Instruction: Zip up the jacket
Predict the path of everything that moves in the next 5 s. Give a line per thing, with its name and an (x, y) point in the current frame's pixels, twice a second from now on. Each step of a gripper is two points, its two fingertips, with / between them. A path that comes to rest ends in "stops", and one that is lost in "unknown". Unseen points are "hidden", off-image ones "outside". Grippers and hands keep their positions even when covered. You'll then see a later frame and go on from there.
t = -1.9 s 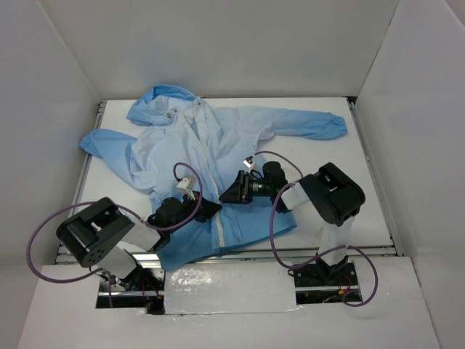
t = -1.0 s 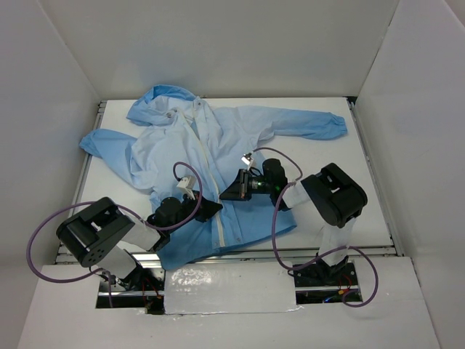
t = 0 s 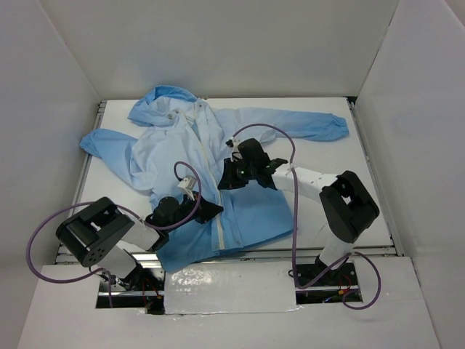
robot's left gripper: (223, 208)/(223, 208) (223, 208)/(223, 208) (223, 213)/(223, 213) (210, 204)/(225, 204) (212, 199)/(228, 196) (216, 200)/(216, 200) (215, 195)/(215, 195) (212, 180)/(212, 180) (212, 187)/(212, 187) stops
robot's right gripper: (220, 187)/(221, 187) (214, 175)/(214, 175) (214, 165)/(215, 165) (219, 186)/(224, 185) (232, 170)/(238, 169) (232, 173)/(239, 172) (229, 194)/(234, 194) (222, 170)/(228, 170) (218, 188)/(221, 189) (215, 191)/(217, 193) (213, 191)/(216, 193)

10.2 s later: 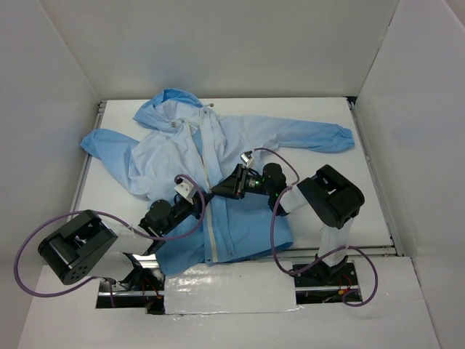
robot's right gripper: (212, 188)/(214, 191) (213, 186)/(216, 188) (213, 186)/(217, 188) (214, 192)/(217, 194) (214, 197)/(217, 199) (214, 198)/(216, 199) (214, 198)/(214, 198) (214, 197)/(215, 198) (213, 196)/(214, 198) (212, 197)/(213, 199) (212, 202)/(212, 202)

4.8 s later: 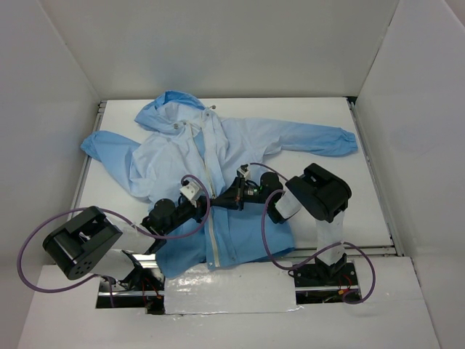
light blue hooded jacket: (209, 177) (209, 177) (209, 177) (209, 178) (209, 179) (218, 183) (226, 183) (229, 179) stops
robot's left gripper: (215, 199)/(215, 199) (215, 198)/(215, 198) (214, 196)/(214, 196) (215, 200)/(215, 200) (216, 204)/(216, 204) (227, 206)/(227, 206) (229, 203)/(229, 203) (221, 175)/(237, 187) (138, 133)/(162, 121) (67, 173)/(96, 155) unknown
robot's right gripper: (212, 202)/(212, 202) (212, 200)/(212, 200) (210, 194)/(210, 194) (206, 179)/(206, 179) (205, 154)/(205, 154) (216, 121)/(216, 121) (242, 93)/(242, 93) (255, 64)/(260, 78) (283, 78)/(302, 86) (333, 178)/(359, 181) unknown

